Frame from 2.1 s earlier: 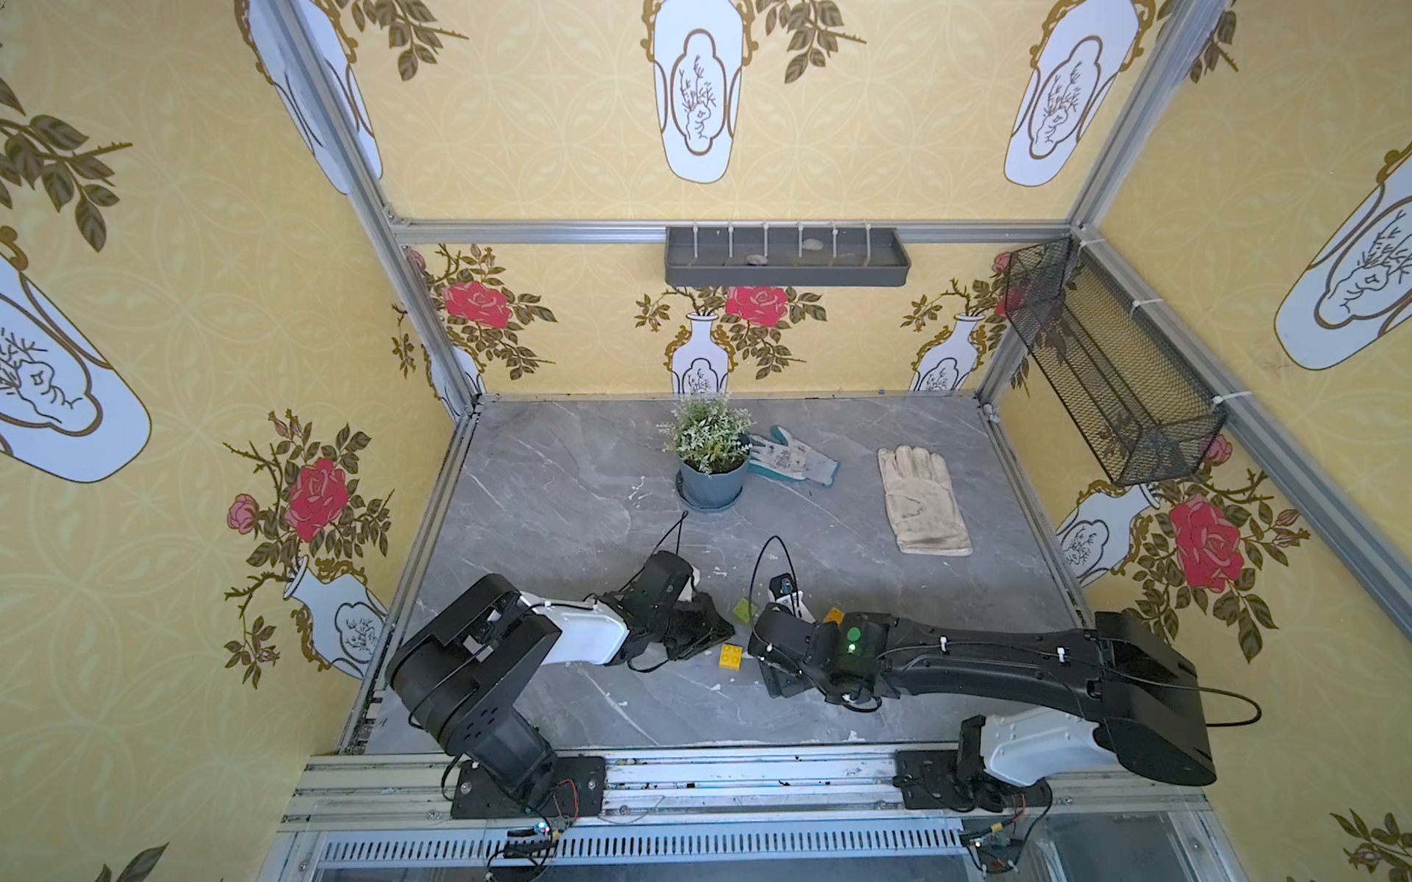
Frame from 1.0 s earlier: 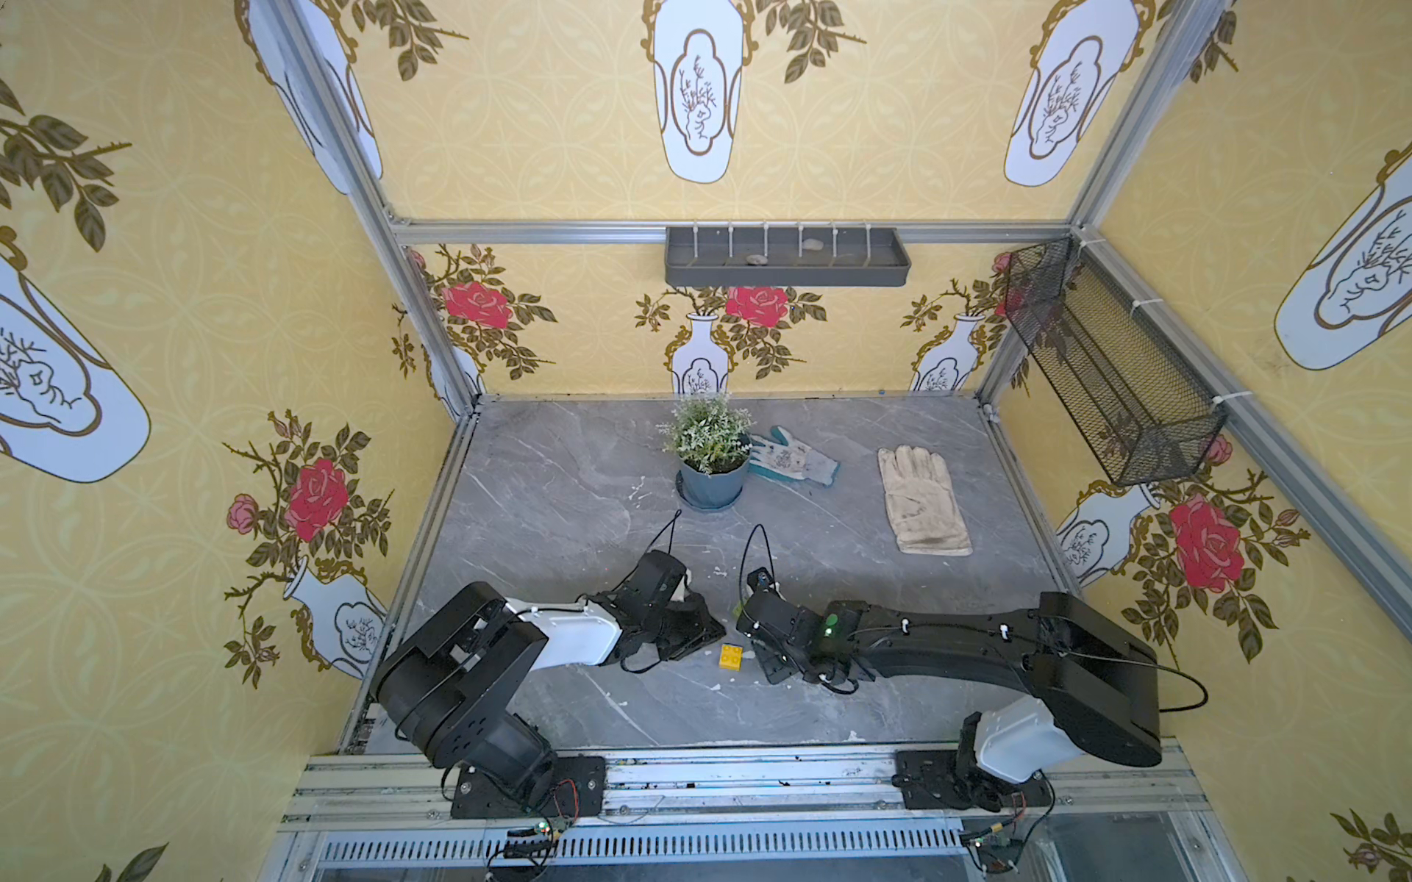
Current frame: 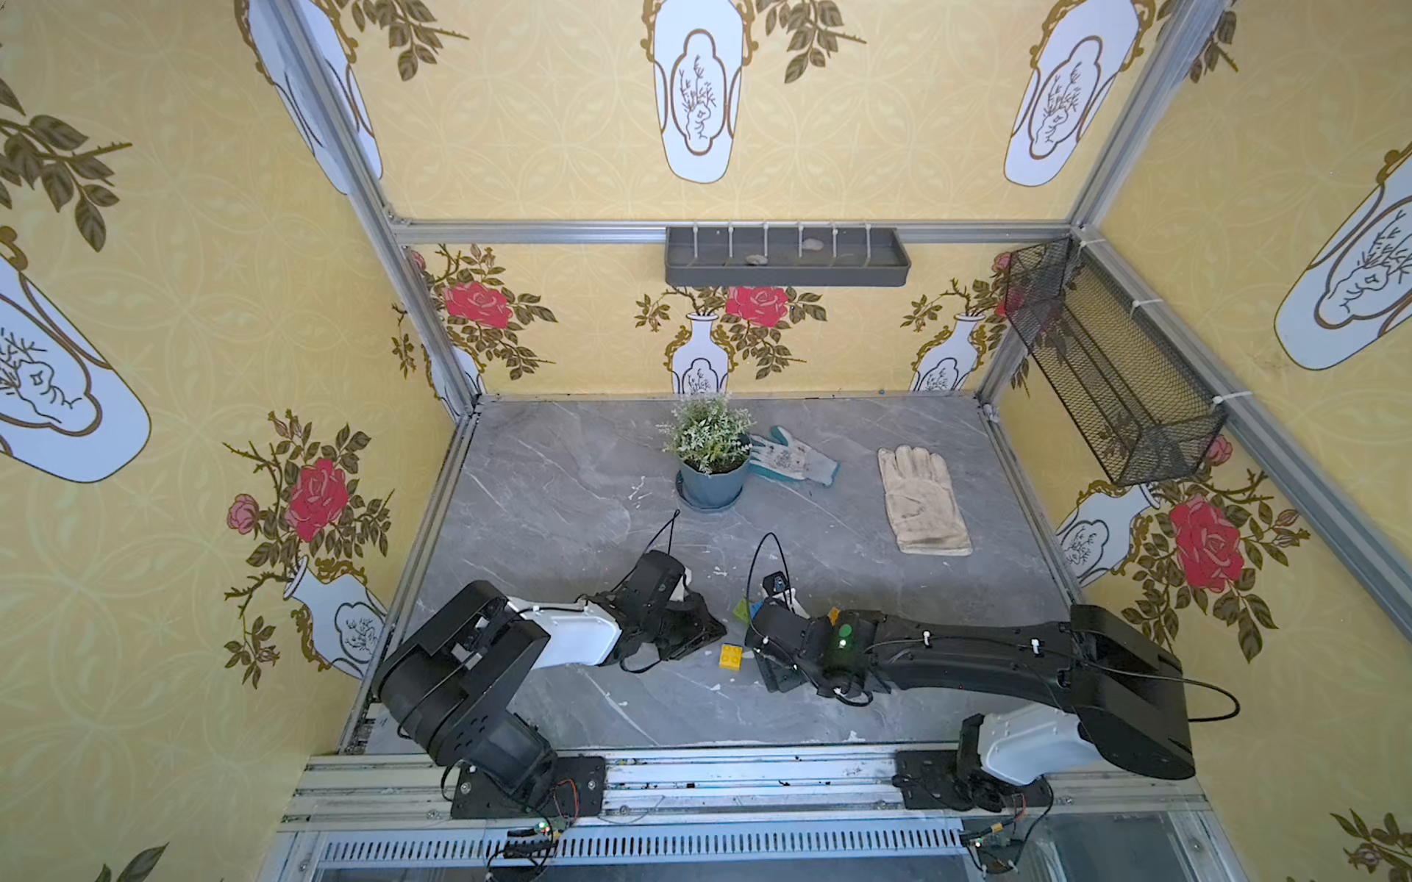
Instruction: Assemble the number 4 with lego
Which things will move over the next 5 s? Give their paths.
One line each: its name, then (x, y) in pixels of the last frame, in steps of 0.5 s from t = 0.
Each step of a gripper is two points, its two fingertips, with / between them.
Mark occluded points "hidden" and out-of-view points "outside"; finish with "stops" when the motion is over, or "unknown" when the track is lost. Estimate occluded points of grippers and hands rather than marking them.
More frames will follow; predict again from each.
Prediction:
robot's left gripper: (719, 636)/(724, 633) (719, 635)/(724, 632) (714, 637)/(718, 634) (692, 626)/(700, 621) (690, 629)/(698, 626) (690, 632)/(698, 628) (695, 631)/(703, 627) (707, 620)/(714, 616) stops
robot's right gripper: (763, 659)/(805, 640) (776, 656)/(819, 640) (787, 623)/(833, 618) (868, 616)/(907, 636) (863, 611)/(894, 631) (868, 624)/(887, 637) (843, 597)/(857, 603) (787, 607)/(804, 611) (780, 623)/(797, 626) stops

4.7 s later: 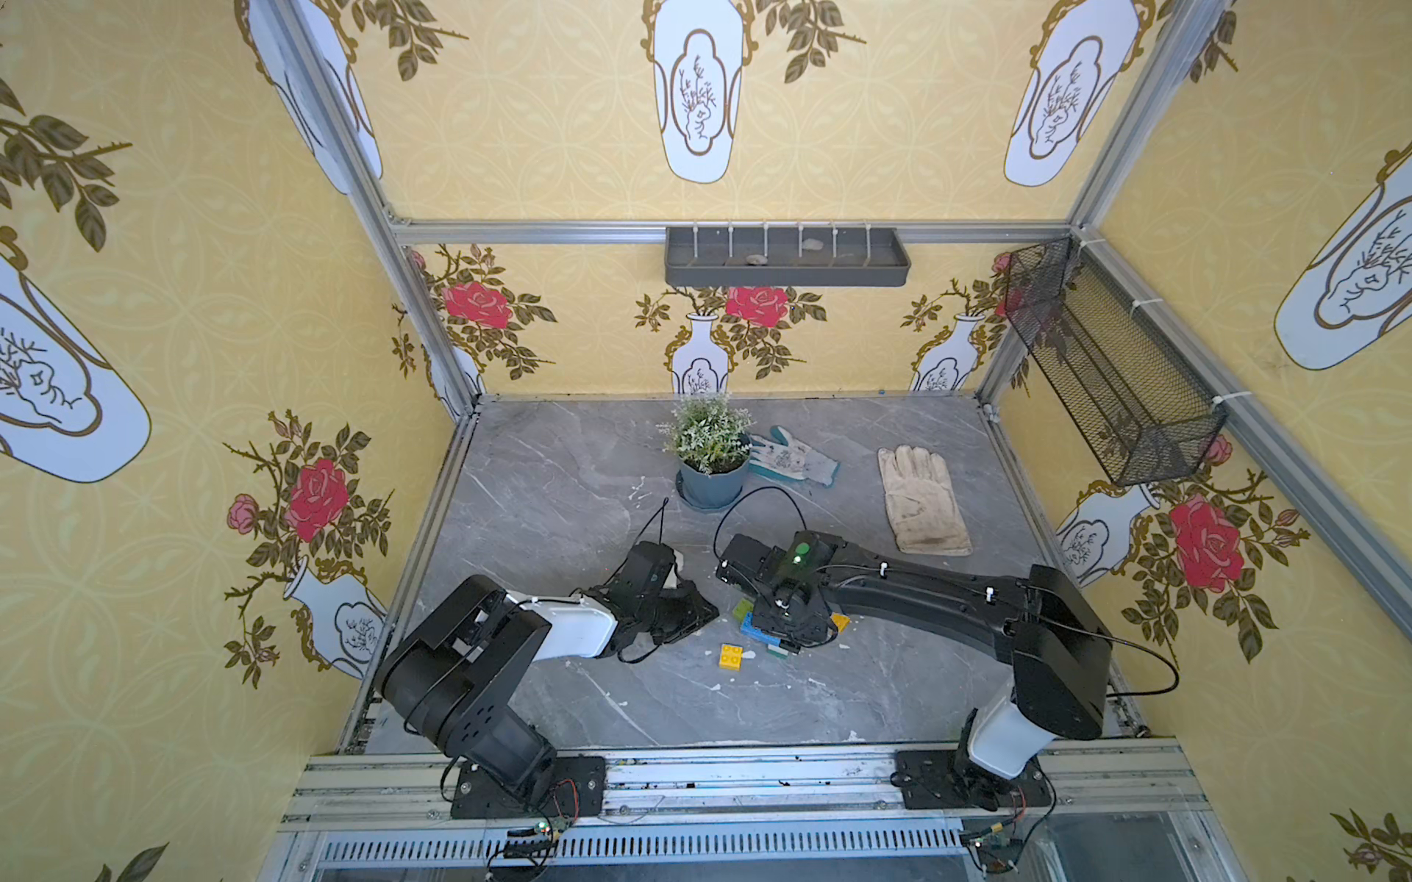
robot's right gripper: (778, 622)/(795, 626) (778, 622)/(794, 626) (779, 622)/(795, 626) (776, 623)/(792, 627) (775, 625)/(791, 629) (775, 626)/(791, 630) (777, 630)/(794, 634) (767, 621)/(796, 627) (767, 621)/(799, 627) (794, 590)/(829, 600) (829, 601)/(858, 612)

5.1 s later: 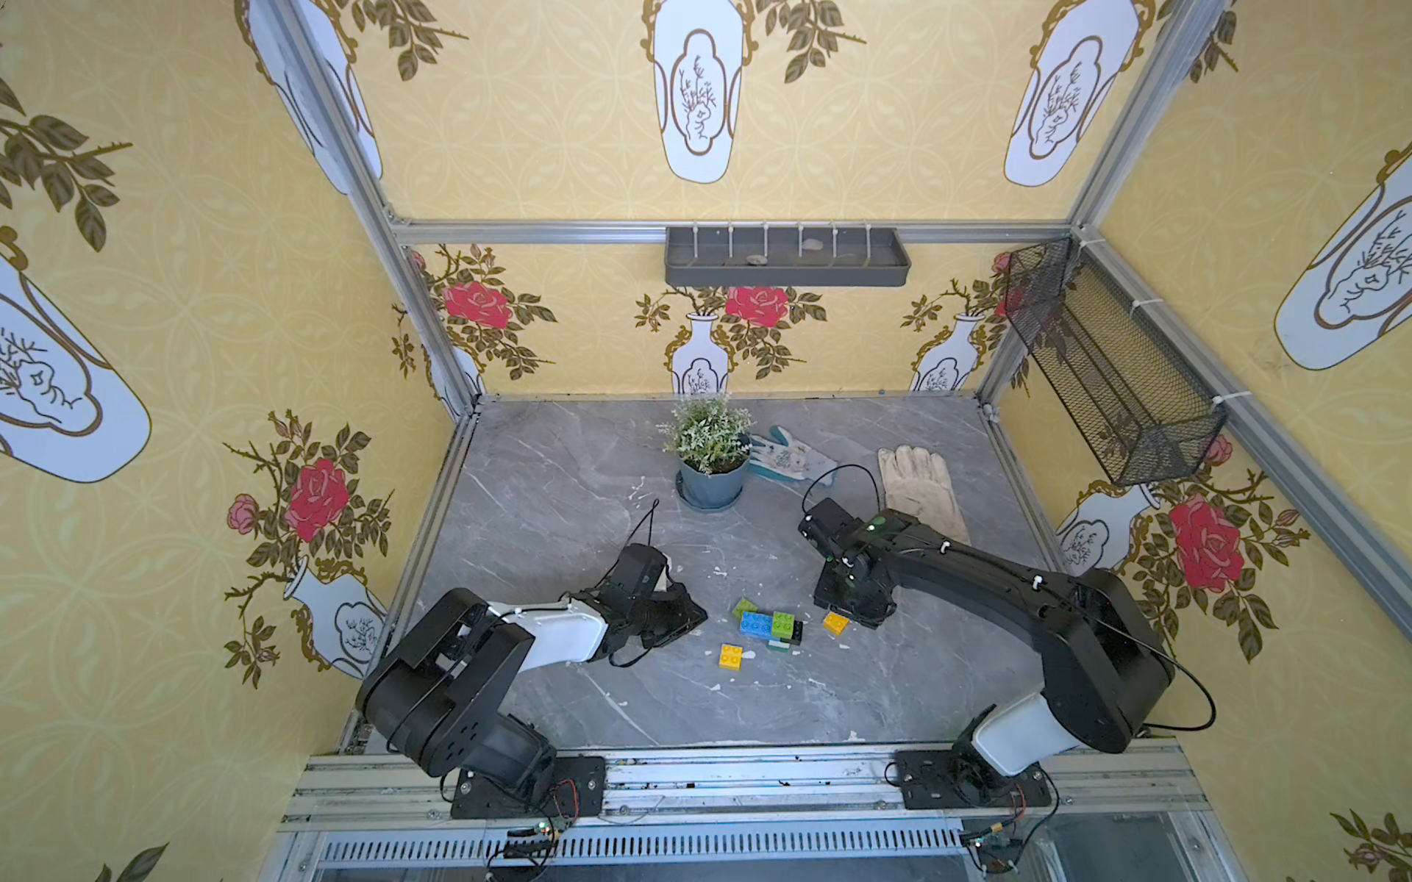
robot's right gripper: (828, 604)/(857, 616) (826, 617)/(848, 625) (821, 604)/(834, 608) (779, 596)/(795, 597) (777, 611)/(793, 612) stops

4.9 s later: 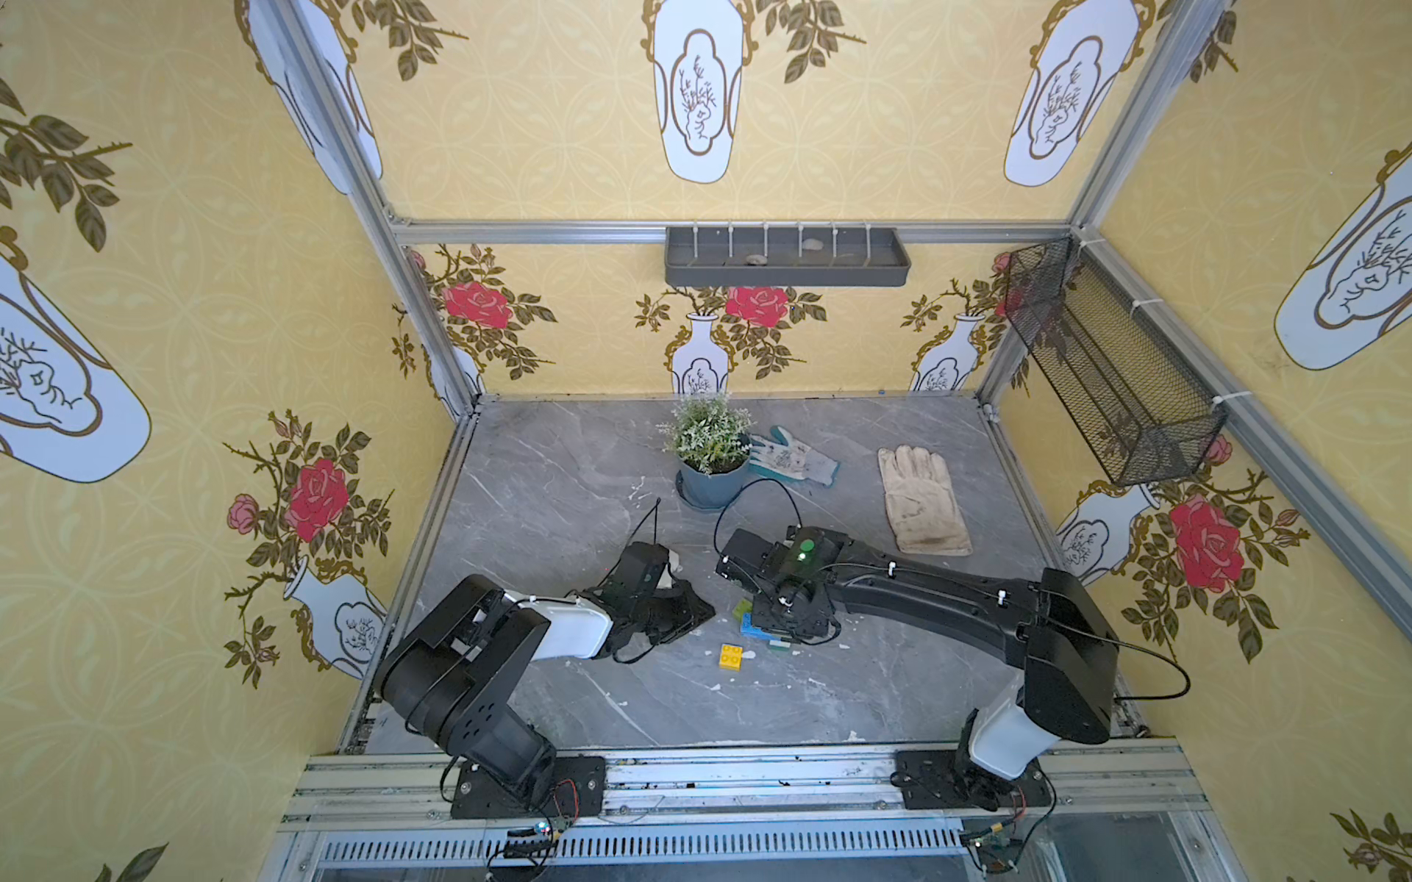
robot's left gripper: (707, 618)/(712, 615) (694, 624)/(703, 618) (679, 672)/(711, 662) (688, 667)/(720, 656) (716, 654)/(743, 648) (716, 657)/(738, 653) (719, 656)/(746, 652) (725, 657)/(746, 655) (723, 658)/(739, 657) (708, 619)/(726, 616) (738, 601)/(755, 600)
robot's right gripper: (776, 620)/(792, 622) (778, 622)/(793, 624) (775, 620)/(794, 623) (761, 613)/(803, 618) (813, 591)/(853, 602) (825, 594)/(862, 606) (826, 596)/(862, 608) (824, 599)/(860, 611) (829, 601)/(863, 613) (795, 616)/(825, 622) (798, 616)/(816, 620)

